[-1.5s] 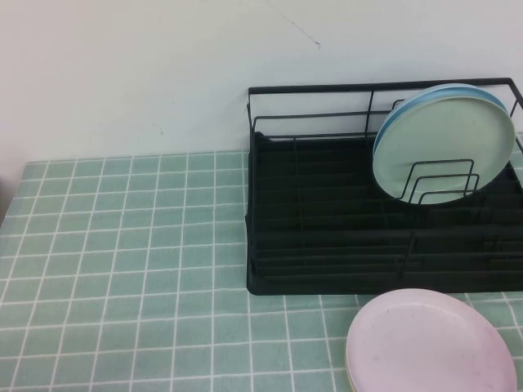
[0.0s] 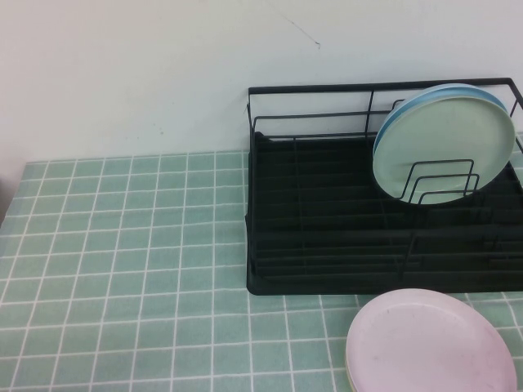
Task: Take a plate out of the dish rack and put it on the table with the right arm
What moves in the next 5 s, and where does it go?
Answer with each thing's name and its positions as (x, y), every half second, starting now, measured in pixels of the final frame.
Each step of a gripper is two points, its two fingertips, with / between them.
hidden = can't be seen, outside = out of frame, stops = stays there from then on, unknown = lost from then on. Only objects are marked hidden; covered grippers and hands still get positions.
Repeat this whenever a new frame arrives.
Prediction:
robot's right gripper: outside outside outside outside outside outside (505, 104)/(520, 88) (485, 125)/(495, 95) (483, 122)/(494, 92) (476, 119)/(489, 90) (483, 94)/(498, 64)

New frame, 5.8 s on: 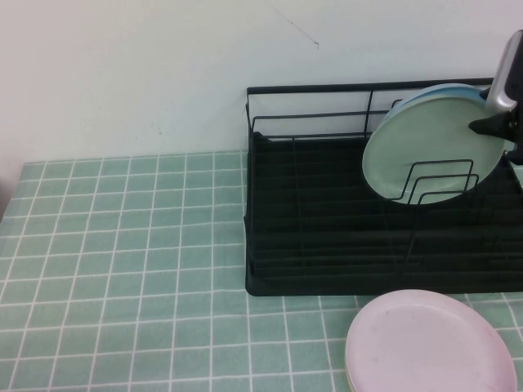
pale green plate: (434, 150) (434, 150) (431, 149) (467, 107) (477, 255) (458, 316) (441, 333) (438, 336) (435, 345) (432, 350) (432, 350)
robot's right gripper: (476, 123)/(486, 96) (467, 127)/(479, 102) (471, 112)/(474, 105) outside outside outside (508, 336)/(514, 336) (504, 338)/(511, 337) (514, 351)/outside outside outside

